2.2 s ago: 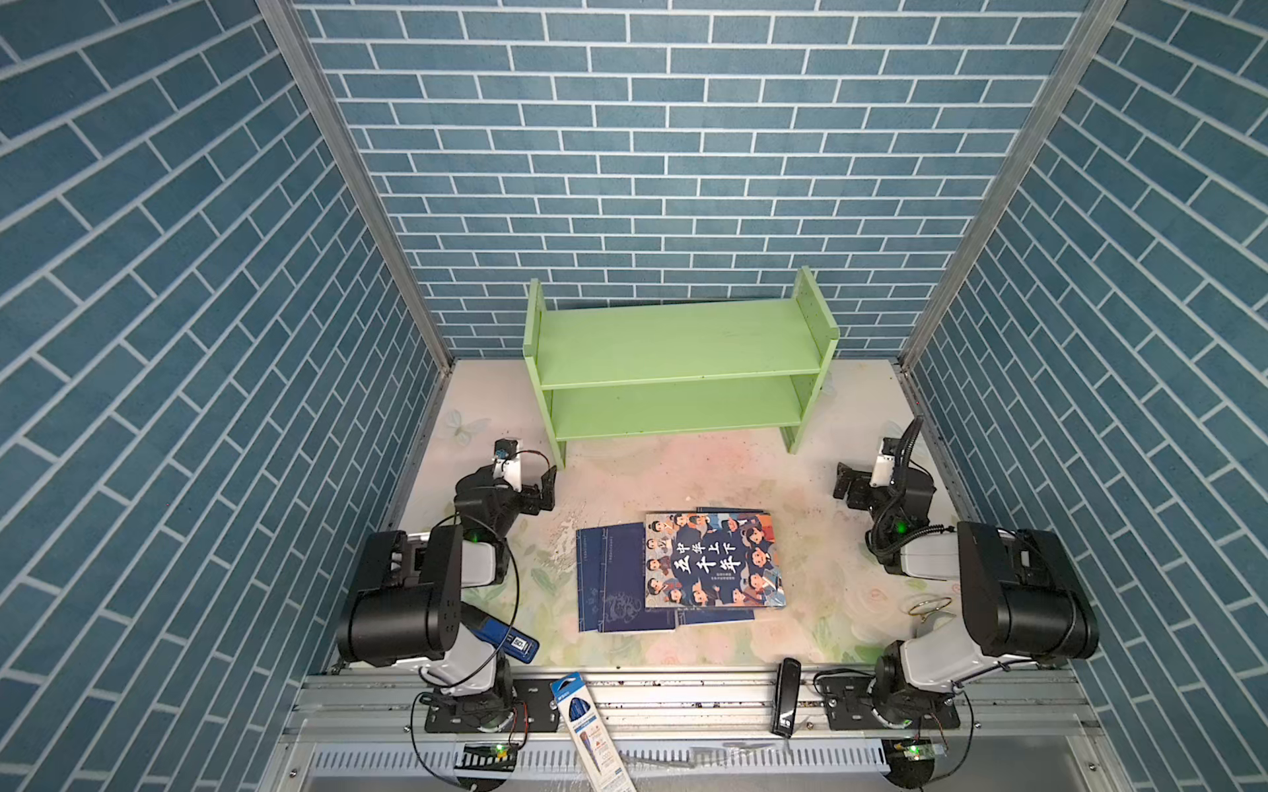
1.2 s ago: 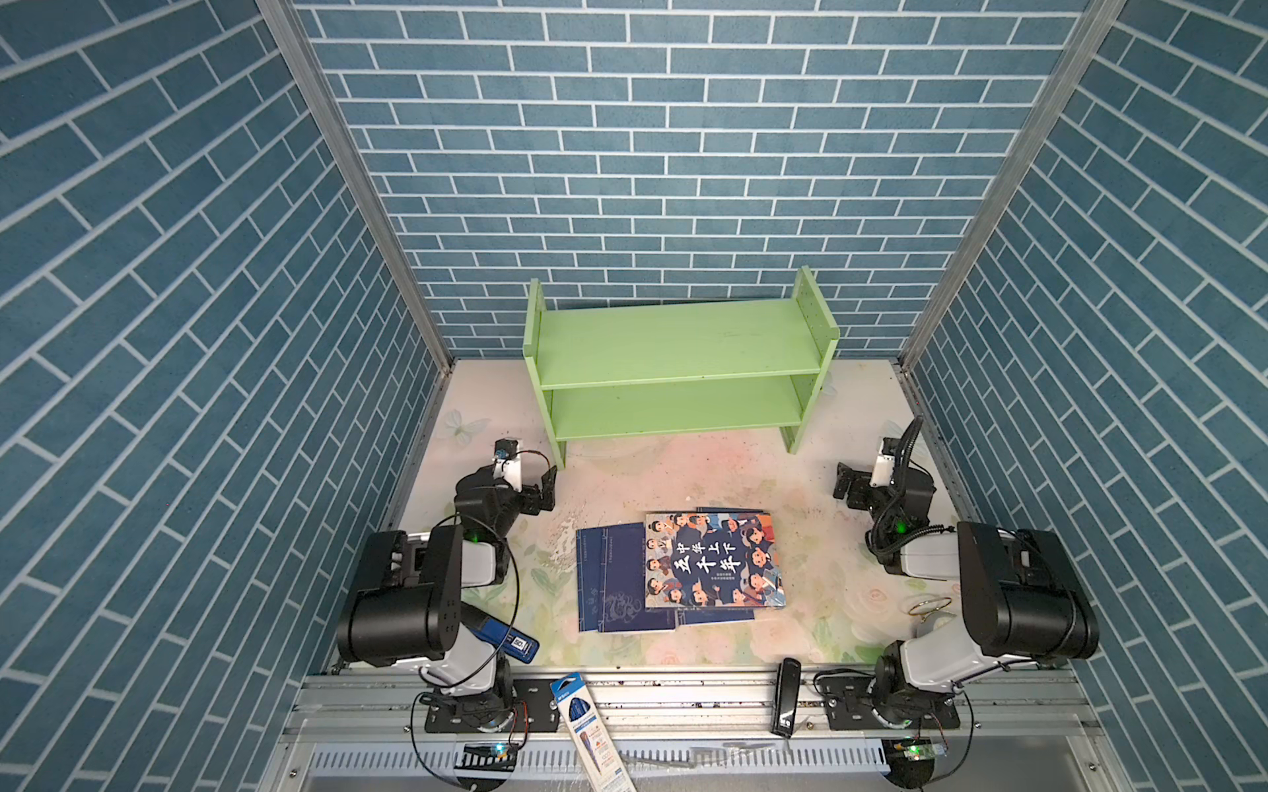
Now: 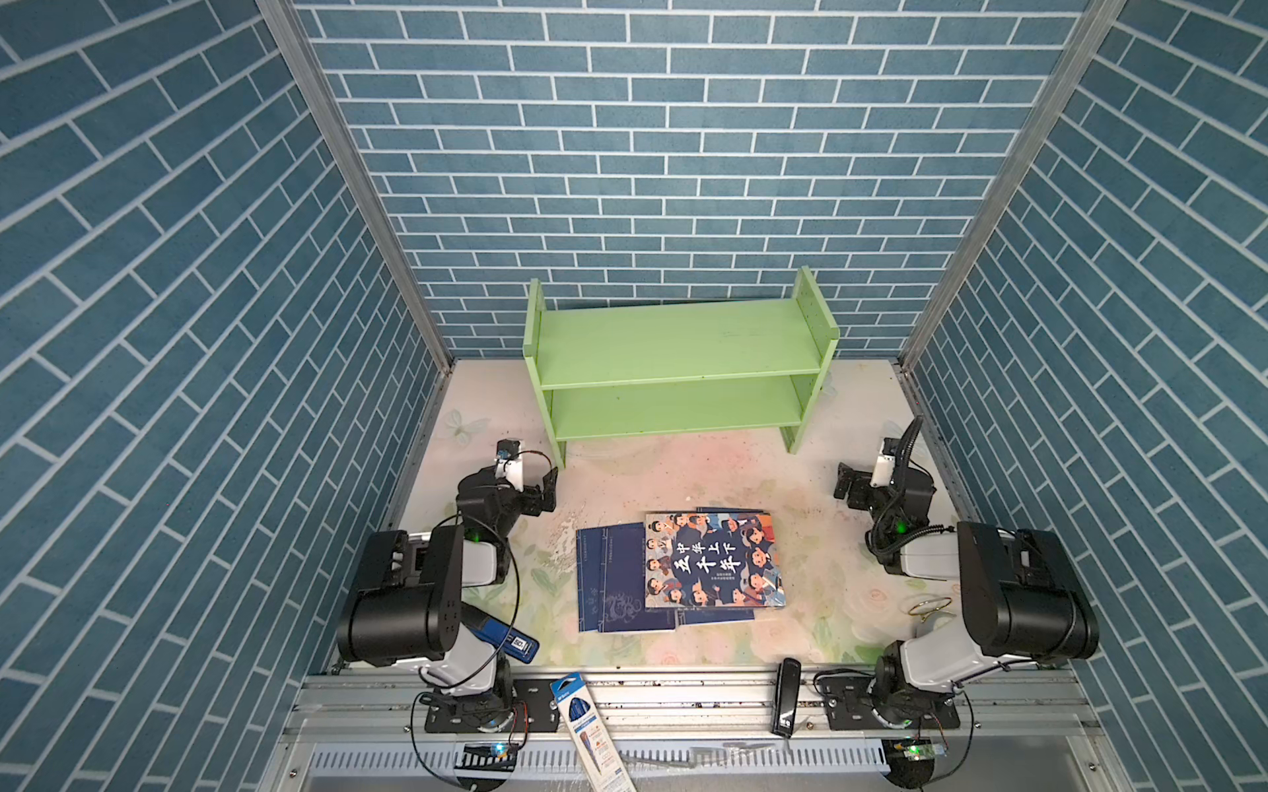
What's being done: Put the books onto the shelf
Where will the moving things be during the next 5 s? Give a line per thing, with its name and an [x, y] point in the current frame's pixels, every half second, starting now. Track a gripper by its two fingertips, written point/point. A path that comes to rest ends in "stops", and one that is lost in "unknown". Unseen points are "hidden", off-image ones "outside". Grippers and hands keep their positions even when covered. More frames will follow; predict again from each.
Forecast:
robot's left gripper: [513, 464]/[557, 471] [512, 463]/[557, 469] [511, 439]/[557, 448] [577, 480]/[616, 499] [621, 512]/[657, 519] [637, 535]/[673, 538] [630, 552]/[667, 553] [646, 563]/[680, 563] [656, 567]/[689, 566] [664, 568]/[695, 566] [671, 571]/[702, 571]
robot's right gripper: [842, 466]/[889, 473] [851, 464]/[899, 473] [879, 433]/[933, 454] [803, 484]/[848, 504] [767, 537]/[809, 559] [755, 562]/[797, 586] [748, 570]/[787, 593] [749, 564]/[787, 587] [763, 571]/[802, 599] [762, 585]/[800, 615] [751, 572]/[787, 603]

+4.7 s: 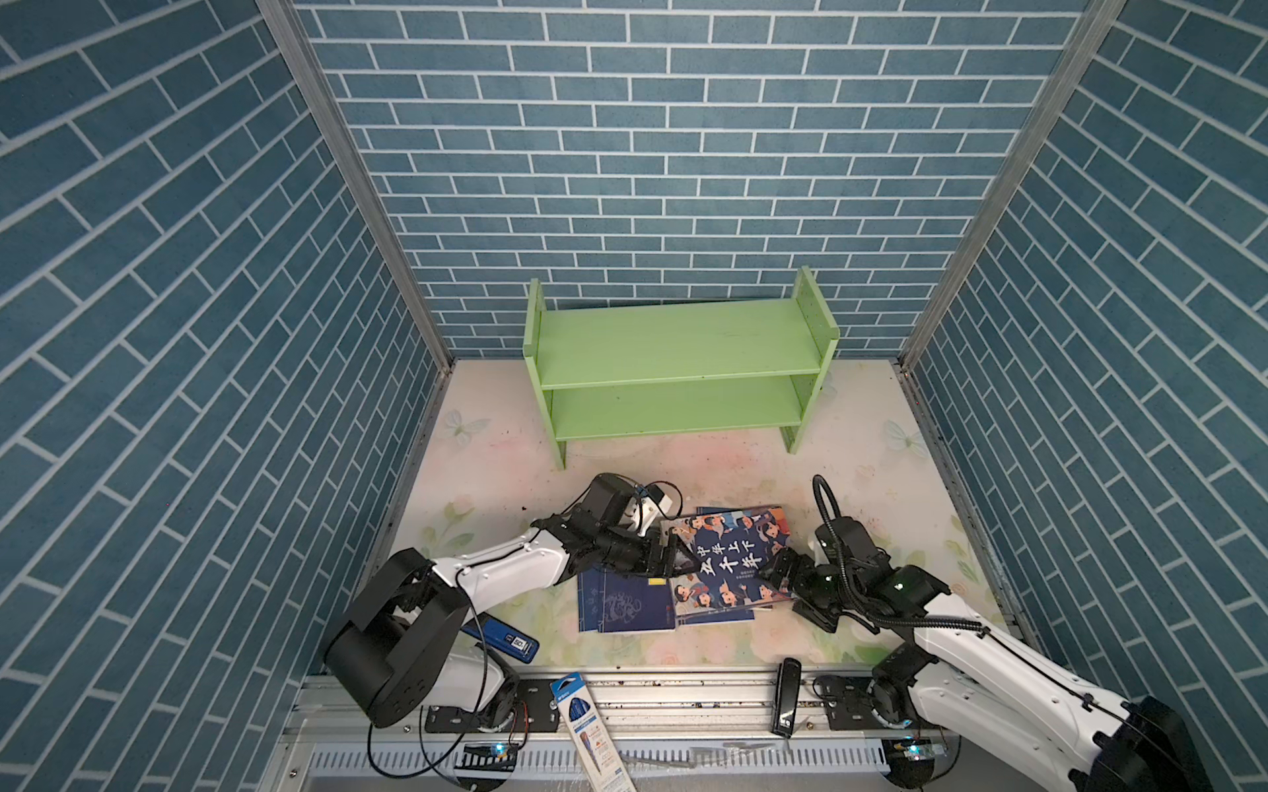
colorful illustrated book: [729, 560] [731, 558] [729, 554] [729, 554] [729, 554] [729, 552] [727, 548] [723, 548] [725, 544] [725, 536] [724, 520]
robot's left gripper: [669, 569]/[700, 568] [663, 560]/[697, 566] [659, 546]/[694, 558] [663, 531]/[694, 549] [663, 533]/[695, 548] [671, 533]/[700, 547] [675, 531]/[704, 545] [682, 528]/[710, 540] [687, 527]/[714, 539] [687, 505]/[720, 525] [656, 473]/[692, 503]
robot's right gripper: [756, 576]/[792, 607] [753, 563]/[789, 594] [761, 550]/[792, 582] [754, 549]/[783, 580] [756, 547]/[780, 575] [757, 545]/[773, 564] [757, 539]/[769, 555] [750, 537]/[761, 552] [747, 532]/[754, 542] [746, 530]/[751, 536] [748, 515]/[753, 521]

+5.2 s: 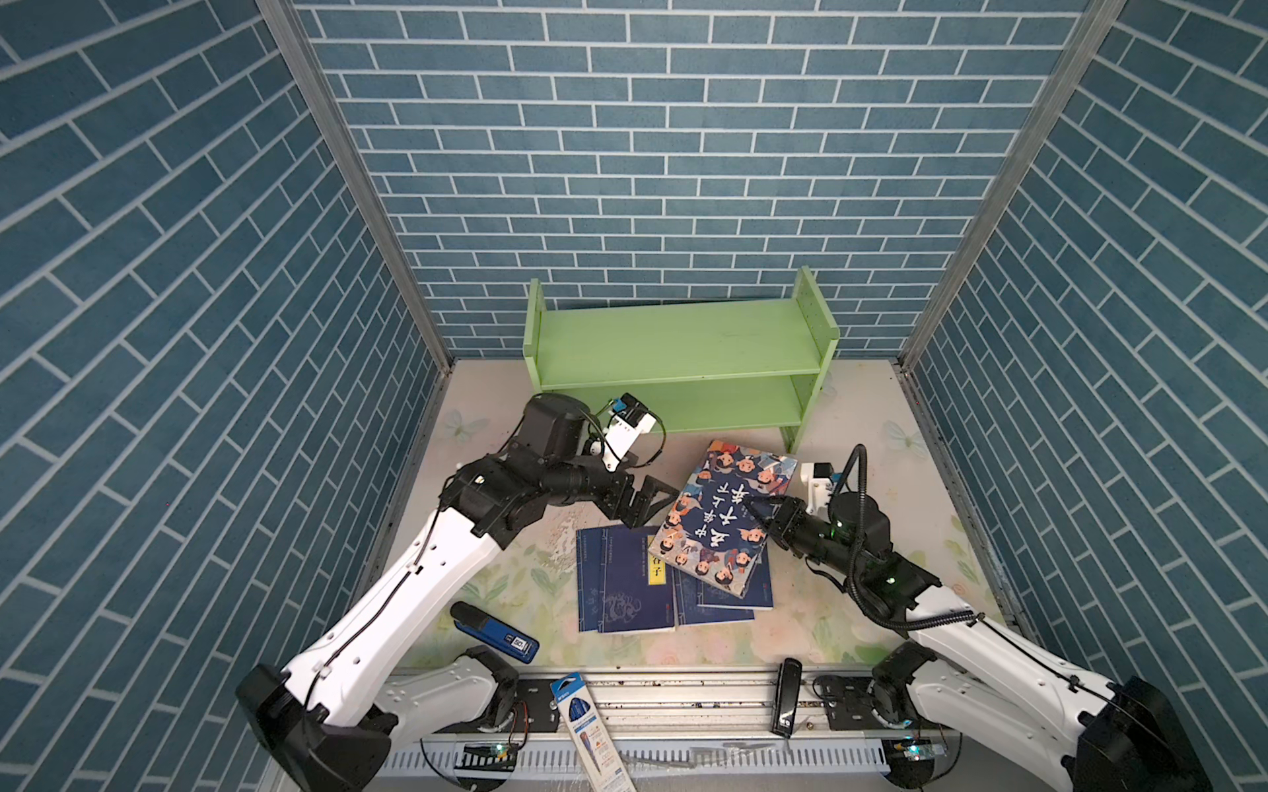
colorful illustrated book: [723, 515] [705, 483] [691, 447] [695, 426] [691, 411] [686, 408] [678, 410] [675, 411] stops
robot's left gripper: [639, 462]/[676, 495] [581, 452]/[624, 470] [571, 458]/[613, 468] [575, 462]/[614, 469] [581, 474]/[617, 473] [593, 473]/[623, 463] [612, 474]/[642, 467] [619, 475]/[648, 466] [623, 475]/[648, 464] [625, 461]/[644, 452] [614, 462]/[636, 451]
robot's right gripper: [746, 501]/[750, 506] [728, 468]/[733, 474] [712, 434]/[716, 440] [714, 419]/[717, 426] [712, 401]/[714, 407] [702, 406]/[705, 414] [693, 406]/[696, 413] [689, 411]/[691, 419] [688, 413]/[689, 421] [687, 409]/[687, 423] [681, 417]/[681, 425]

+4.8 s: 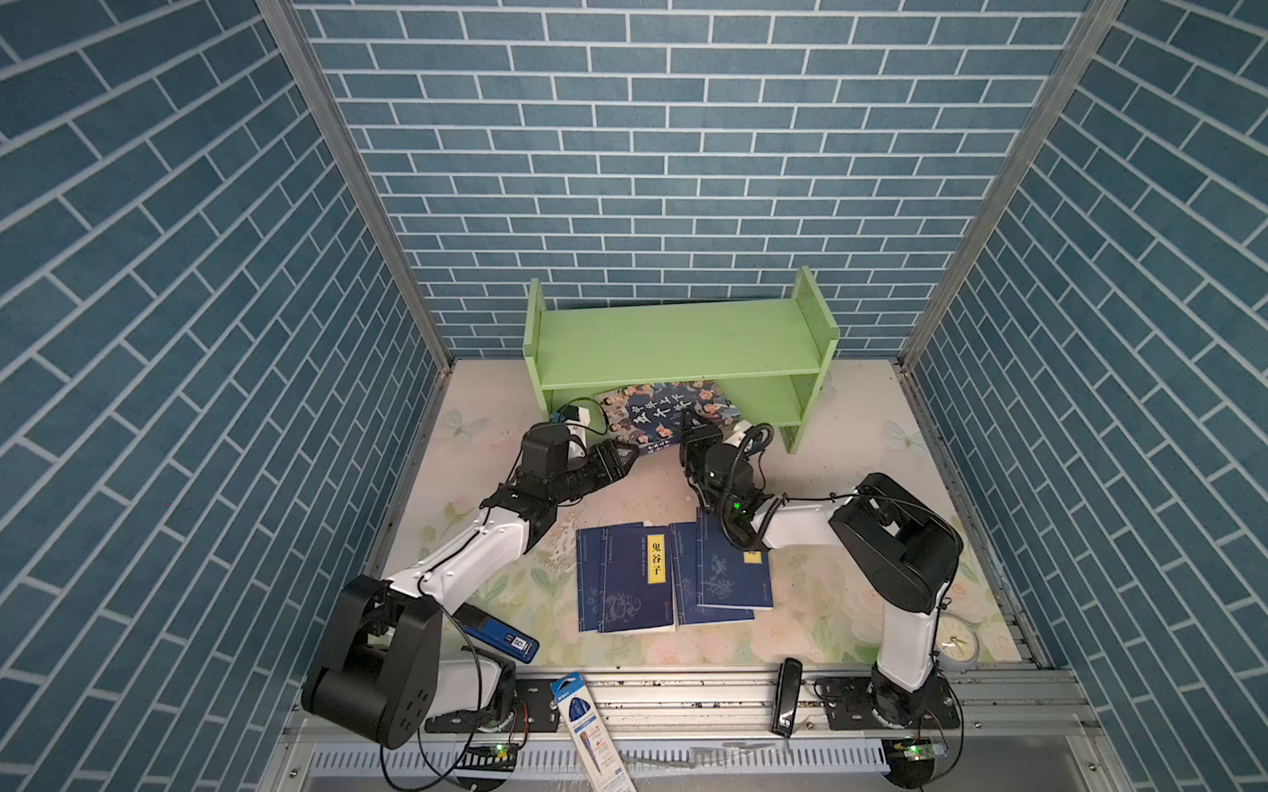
colorful illustrated book: [670, 410] [660, 412] [644, 414] [634, 412] [632, 412] [629, 414] [623, 412] stops
robot's left gripper: [619, 461]/[639, 451] [599, 453]/[630, 439] [558, 457]/[594, 440] [543, 444]/[580, 426] [546, 452]/[582, 433] stops
robot's right gripper: [684, 410]/[684, 423] [677, 417]/[677, 426] [661, 415]/[661, 424] [652, 413]/[654, 421] [646, 412]/[648, 428] [644, 412]/[646, 434] [638, 417]/[641, 437] [631, 418]/[632, 429] [633, 417]/[634, 427] [629, 408]/[632, 430] [625, 413]/[630, 439]

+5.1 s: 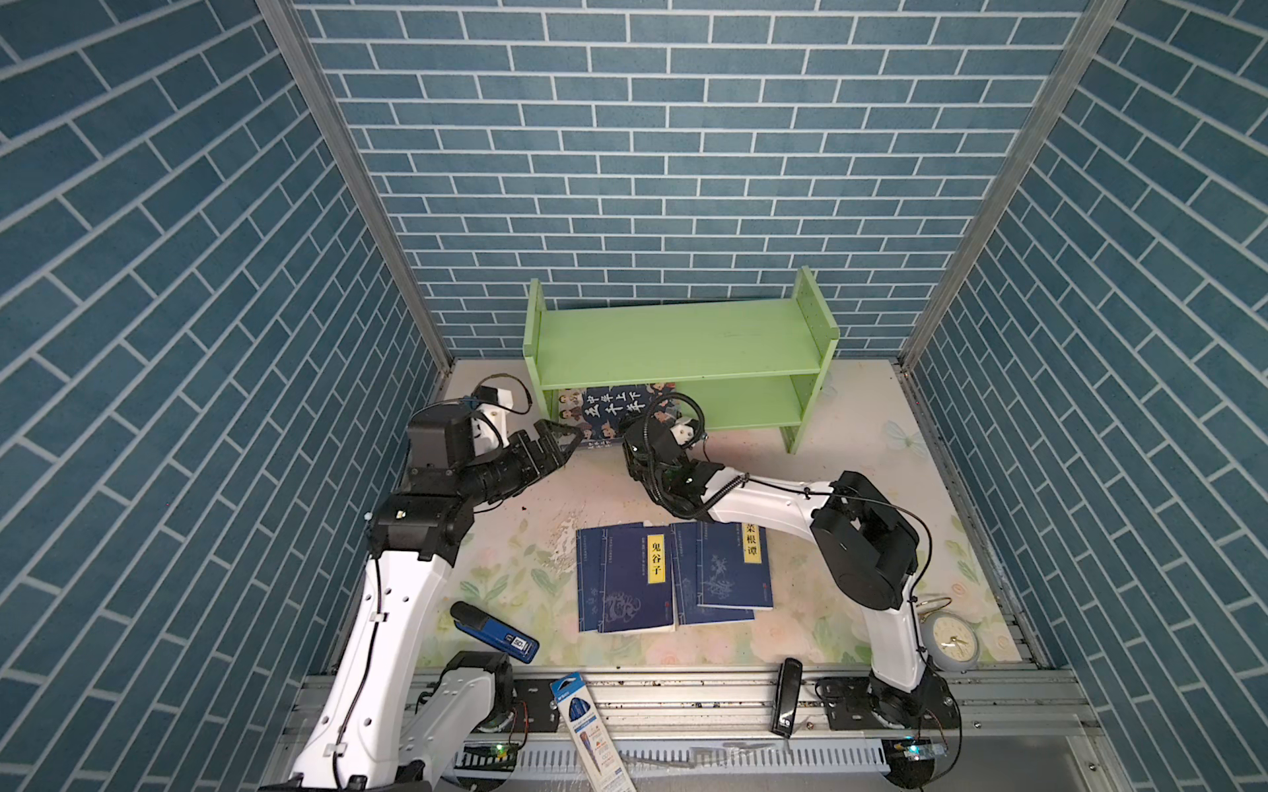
robot's left gripper: [550, 455]/[582, 433] [547, 452]/[581, 434] [562, 461]/[597, 466] [569, 482]/[599, 500] [575, 471]/[602, 490] [581, 463]/[603, 479] [578, 455]/[601, 469] [573, 450]/[598, 463] [571, 446]/[597, 458] [570, 442]/[600, 455] [554, 439]/[591, 456]
robot's right gripper: [624, 414]/[630, 440] [624, 417]/[630, 444] [631, 437]/[639, 457] [677, 455]/[685, 466] [692, 434]/[699, 441] [700, 428]/[705, 434] [698, 425]/[704, 431] [696, 416]/[702, 423] [693, 413]/[699, 420] [689, 408]/[695, 415] [680, 401]/[686, 408]

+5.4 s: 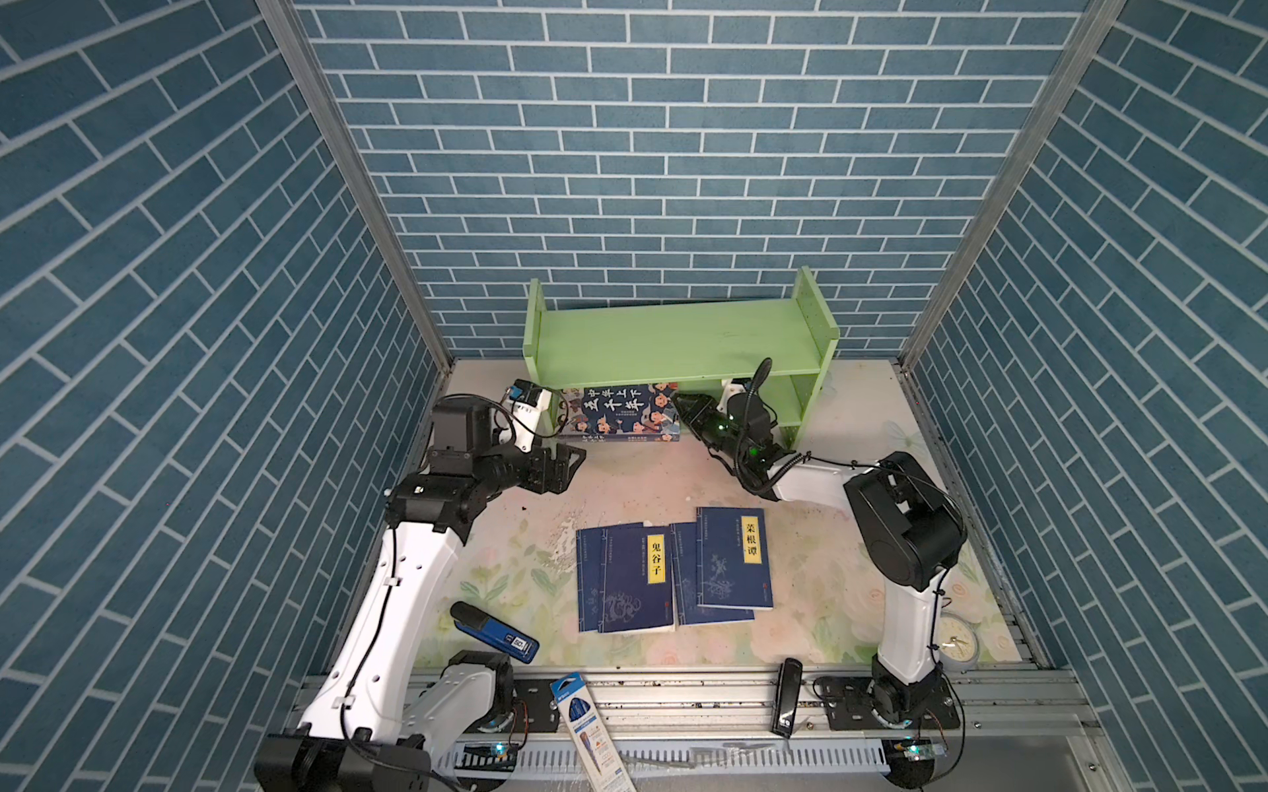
robot's left gripper: [544, 442]/[585, 454] [543, 447]/[583, 457] [543, 448]/[584, 458] [535, 448]/[579, 458] [549, 475]/[589, 480] [565, 471]/[598, 477] [569, 453]/[601, 460] [567, 443]/[600, 452] stops
robot's right gripper: [673, 396]/[679, 403] [671, 393]/[676, 400] [670, 391]/[675, 399] [691, 397]/[695, 405] [679, 433]/[682, 437] [662, 445]/[664, 447] [663, 434]/[665, 436] stops

